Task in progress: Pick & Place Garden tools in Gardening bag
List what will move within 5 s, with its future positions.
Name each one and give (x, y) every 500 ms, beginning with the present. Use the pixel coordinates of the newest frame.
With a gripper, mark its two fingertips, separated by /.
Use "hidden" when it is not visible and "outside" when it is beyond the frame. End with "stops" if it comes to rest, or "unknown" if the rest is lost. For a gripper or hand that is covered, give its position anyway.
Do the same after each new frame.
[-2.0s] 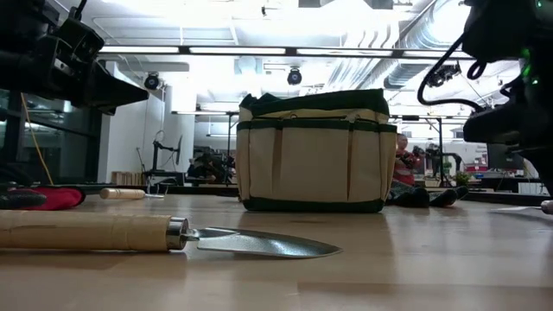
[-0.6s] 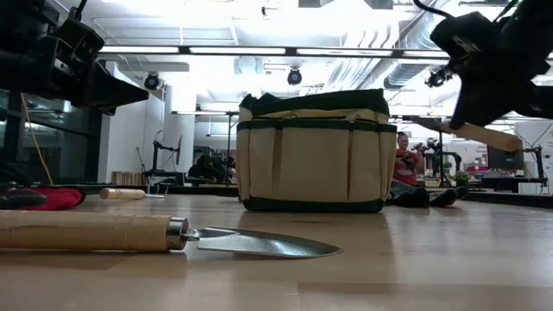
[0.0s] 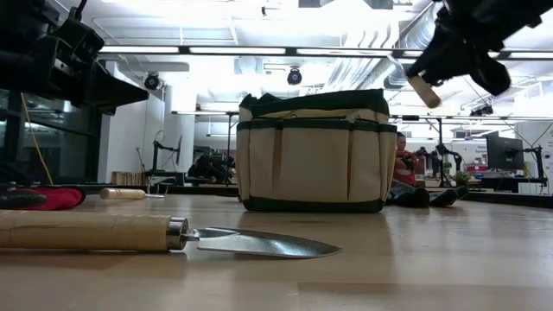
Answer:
wooden-handled garden trowel: (416, 83) (386, 35) (367, 11) (352, 4) (331, 24) (314, 43) (307, 49) (299, 32) (300, 30) (307, 22) (314, 33)
robot's right gripper: (408, 78)/(411, 82) (376, 25)/(377, 29) outside outside (321, 6)/(322, 11) (310, 48)/(310, 52) (301, 41)/(302, 45) (298, 35)/(299, 38) (298, 28)/(299, 32) (311, 21)/(312, 26) (319, 36)/(319, 40)

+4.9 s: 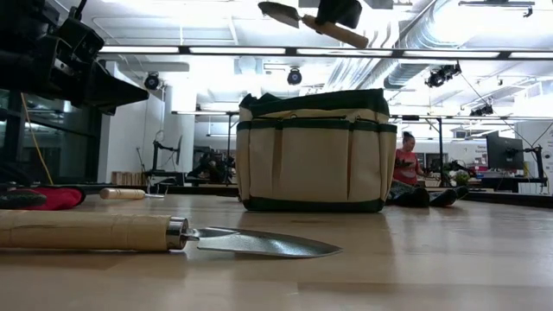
wooden-handled garden trowel: (314, 24) (314, 55) (315, 58) (314, 86) (317, 89) (317, 99) (315, 94) hidden hidden hidden hidden
robot's right gripper: (316, 27)/(317, 32) (318, 57)/(318, 60) (320, 59)/(320, 62) (321, 88)/(321, 90) (325, 92)/(325, 94) (325, 102)/(325, 103) (324, 98)/(323, 99) (325, 98)/(325, 98) (327, 110)/(326, 110) (330, 127)/(329, 126) (328, 135)/(327, 135)

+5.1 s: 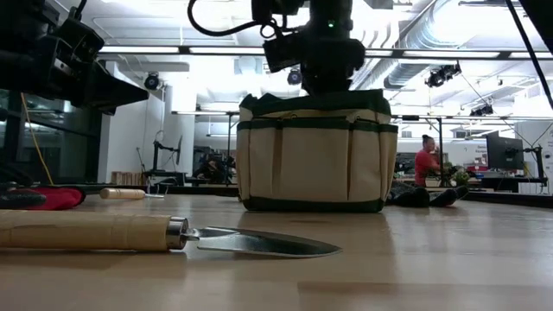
robot's right gripper: (323, 136)/(323, 136) (320, 149)/(319, 149) (320, 150)/(319, 150) (321, 150)/(319, 150) (325, 147)/(323, 148) (320, 123)/(319, 124) (321, 109)/(320, 111) (325, 87)/(326, 90) (328, 65)/(330, 69) (342, 29)/(344, 35) (342, 29)/(345, 34)

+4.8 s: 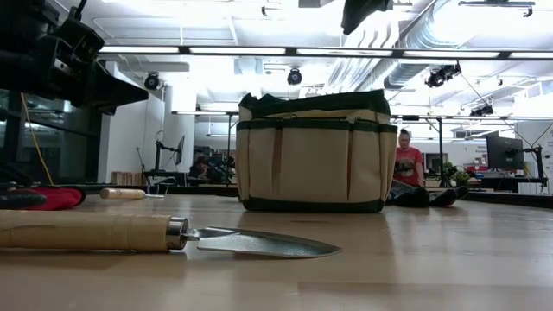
robot's right gripper: (343, 28)/(345, 34) (341, 33)/(344, 37) (321, 35)/(326, 40) (295, 82)/(303, 85) (284, 114)/(294, 117) (281, 140)/(291, 142) (271, 155)/(281, 158) (272, 159)/(278, 161) (270, 172)/(278, 173) (270, 183)/(278, 184) (270, 190)/(278, 191)

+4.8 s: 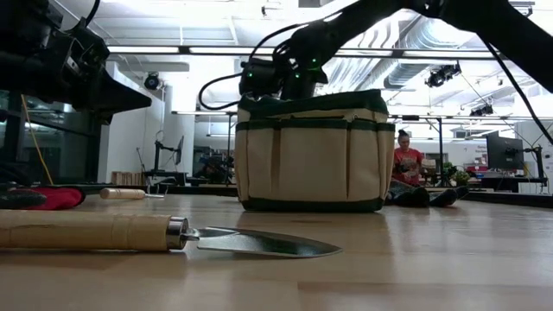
robot's right gripper: (270, 187)/(278, 188) (273, 193)/(278, 192) (275, 194)/(277, 194) (274, 185)/(274, 185) (269, 183)/(272, 184) (268, 199)/(275, 199) (272, 201)/(275, 201) (273, 194)/(274, 194) (268, 155)/(270, 155) (266, 133)/(267, 134) (261, 123)/(263, 124)

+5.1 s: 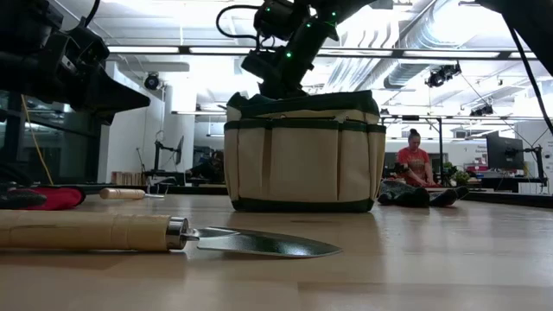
wooden-handled garden trowel: hidden hidden (206, 17) hidden hidden hidden hidden hidden hidden hidden (272, 33)
black pruning shears with strap: hidden hidden (206, 17) hidden hidden hidden hidden hidden hidden hidden (272, 33)
robot's right gripper: (258, 121)/(259, 122) (220, 83)/(221, 84) (205, 19)/(205, 21) outside outside outside outside outside outside (292, 18)/(293, 17) (281, 40)/(283, 39)

